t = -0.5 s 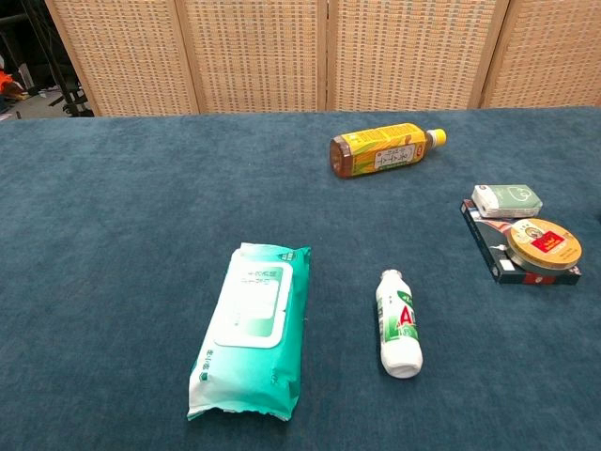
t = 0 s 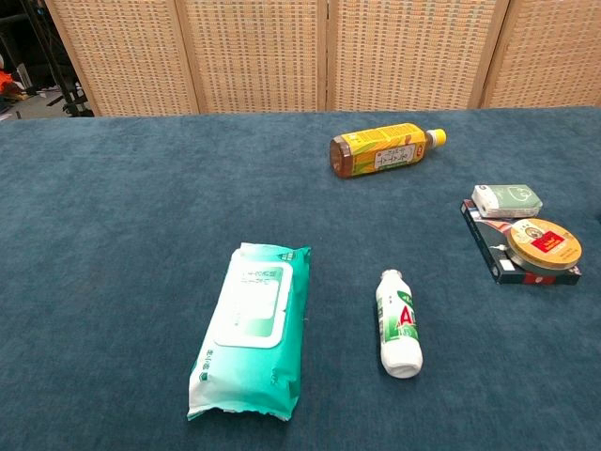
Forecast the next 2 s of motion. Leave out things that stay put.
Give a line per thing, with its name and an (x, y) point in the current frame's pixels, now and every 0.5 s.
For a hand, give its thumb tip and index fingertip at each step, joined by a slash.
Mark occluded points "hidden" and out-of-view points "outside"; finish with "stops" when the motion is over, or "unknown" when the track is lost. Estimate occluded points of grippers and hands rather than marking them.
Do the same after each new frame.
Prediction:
five-fingered robot hand: outside outside outside (598, 197)/(514, 148) (585, 202)/(512, 163)

